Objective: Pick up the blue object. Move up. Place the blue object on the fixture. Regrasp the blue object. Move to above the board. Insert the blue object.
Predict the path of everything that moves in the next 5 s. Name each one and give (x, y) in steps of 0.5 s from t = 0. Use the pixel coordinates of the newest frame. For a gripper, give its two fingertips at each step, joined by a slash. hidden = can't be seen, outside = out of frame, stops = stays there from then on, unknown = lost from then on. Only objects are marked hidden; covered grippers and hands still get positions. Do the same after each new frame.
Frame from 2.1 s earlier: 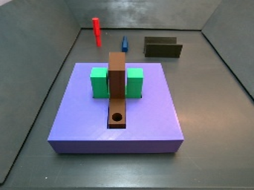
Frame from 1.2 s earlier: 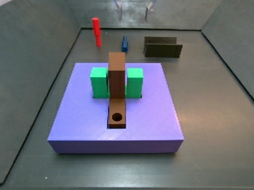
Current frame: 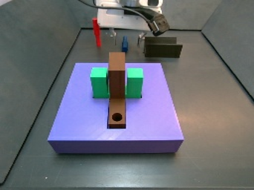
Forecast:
blue hexagonal peg: (125, 44) (126, 44) (126, 44) (125, 44) (124, 44) (124, 40) (127, 32) (134, 26) (143, 23) (149, 28) (154, 34)
gripper: (138, 46)/(116, 44) (137, 49)/(115, 47) (131, 49)/(121, 48) (130, 49)/(120, 49) (129, 49)/(120, 48) (130, 50)/(120, 49) (130, 37)/(120, 36) (141, 27)/(130, 26) (149, 23)/(137, 21) (155, 30)/(144, 28) (159, 35)/(148, 34)

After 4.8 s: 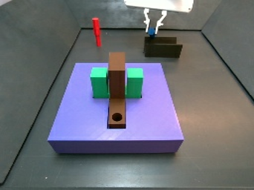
blue hexagonal peg: (152, 33) (156, 35) (158, 37) (160, 39) (162, 40) stops
gripper: (157, 34)/(146, 32) (162, 36)/(151, 35) (164, 38)/(153, 37) (166, 38)/(154, 37) (169, 40)/(158, 39) (174, 38)/(148, 34) (178, 32)/(152, 29) (184, 32)/(158, 32) (183, 30)/(157, 31) (179, 29)/(154, 32) (178, 30)/(153, 34)

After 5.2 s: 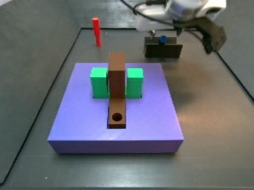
blue hexagonal peg: (162, 41) (162, 41) (162, 41) hidden hidden (162, 40) (163, 38) (169, 19) hidden hidden hidden
gripper: (177, 34)/(152, 36) (175, 39)/(151, 40) (173, 41)/(148, 41) (171, 41)/(147, 41) (165, 41)/(154, 41) (167, 39)/(156, 39) (168, 37)/(157, 37) (175, 18)/(163, 18) outside outside outside

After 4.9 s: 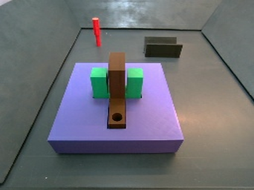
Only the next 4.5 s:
blue hexagonal peg: hidden hidden hidden (127, 36) (126, 71) (122, 89) (119, 94) (116, 98) (117, 104) (119, 109)
gripper: outside outside outside (144, 24)/(113, 23) (138, 69)/(112, 68) (134, 88)/(110, 86) (132, 90)/(108, 88) (126, 95)/(103, 93) (127, 105)/(105, 103) (130, 109)/(109, 107)

